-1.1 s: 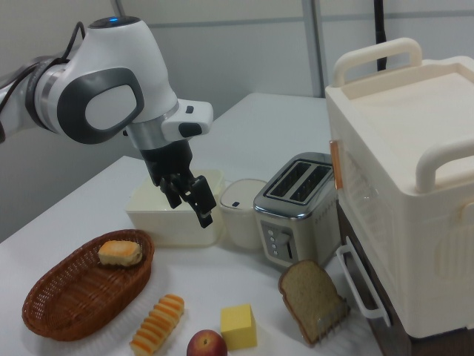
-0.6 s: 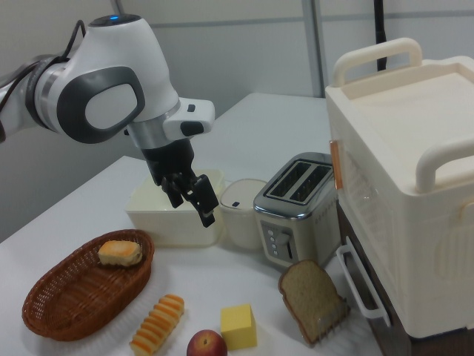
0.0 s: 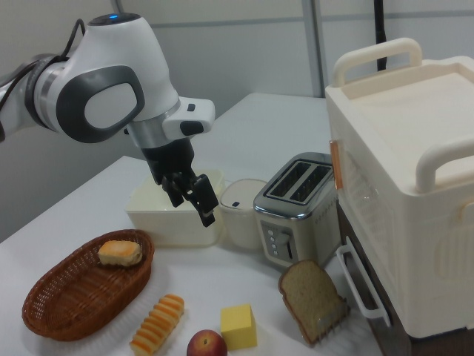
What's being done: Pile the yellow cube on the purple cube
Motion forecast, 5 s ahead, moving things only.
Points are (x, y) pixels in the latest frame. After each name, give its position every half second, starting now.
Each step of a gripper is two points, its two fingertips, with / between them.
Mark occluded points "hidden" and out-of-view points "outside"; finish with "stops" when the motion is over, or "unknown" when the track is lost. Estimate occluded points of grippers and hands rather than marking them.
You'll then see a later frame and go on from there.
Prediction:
yellow cube: (238, 327) (238, 327) (238, 327) (238, 327) (238, 327) (238, 327) (238, 327) (238, 327) (241, 330) (246, 323) (252, 305)
gripper: (209, 223)/(181, 206) (209, 223)/(180, 205) (209, 238)/(182, 220) (220, 285)/(209, 256) (227, 312)/(225, 278) (240, 325)/(236, 293) (244, 331)/(237, 301) (245, 336)/(239, 306) (247, 340)/(241, 314) (250, 335)/(245, 318) (265, 313)/(258, 292)

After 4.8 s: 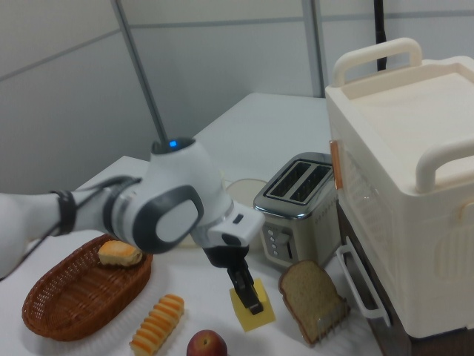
gripper: (259, 311)/(253, 292) (298, 354)/(287, 328) outside outside outside outside outside outside outside (259, 252)/(236, 223) (216, 221)/(194, 199)

